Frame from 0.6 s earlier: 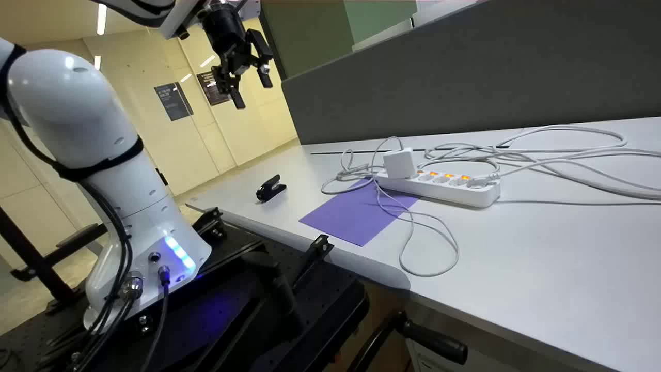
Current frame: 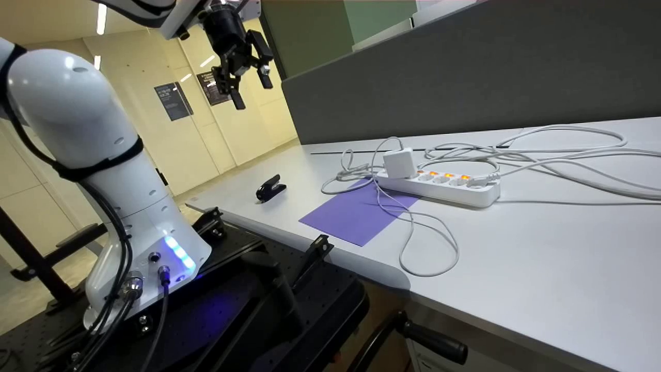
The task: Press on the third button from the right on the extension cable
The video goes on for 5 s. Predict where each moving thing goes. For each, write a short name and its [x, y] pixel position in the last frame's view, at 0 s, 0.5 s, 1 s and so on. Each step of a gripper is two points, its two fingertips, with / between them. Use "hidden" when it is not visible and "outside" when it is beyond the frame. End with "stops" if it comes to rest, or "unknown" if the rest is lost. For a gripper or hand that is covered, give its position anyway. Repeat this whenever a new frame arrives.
black two-finger gripper: [242, 106]/[268, 86] [264, 93]/[291, 74] [287, 80]/[314, 62] [298, 77]/[326, 64] [319, 76]/[347, 67] [347, 77]/[375, 70] [372, 78]/[401, 74] [387, 86]/[414, 90] [402, 106]/[428, 117] [406, 114]/[432, 126] [414, 122]/[433, 133]

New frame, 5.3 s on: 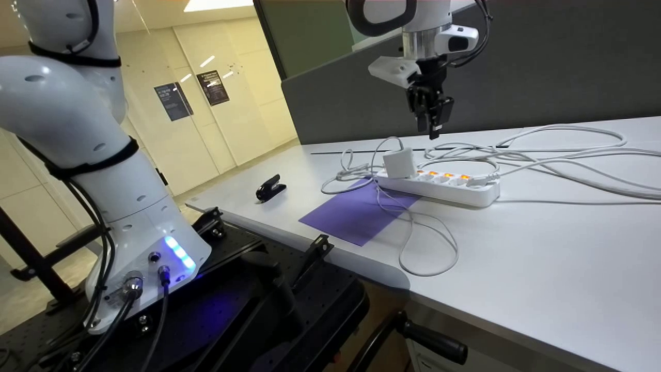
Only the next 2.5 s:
black two-finger gripper: [422, 131]/[434, 138] [429, 145]/[433, 146] [430, 157]/[433, 158] [428, 166]/[432, 167] [427, 171]/[430, 172] [426, 174]/[429, 175]

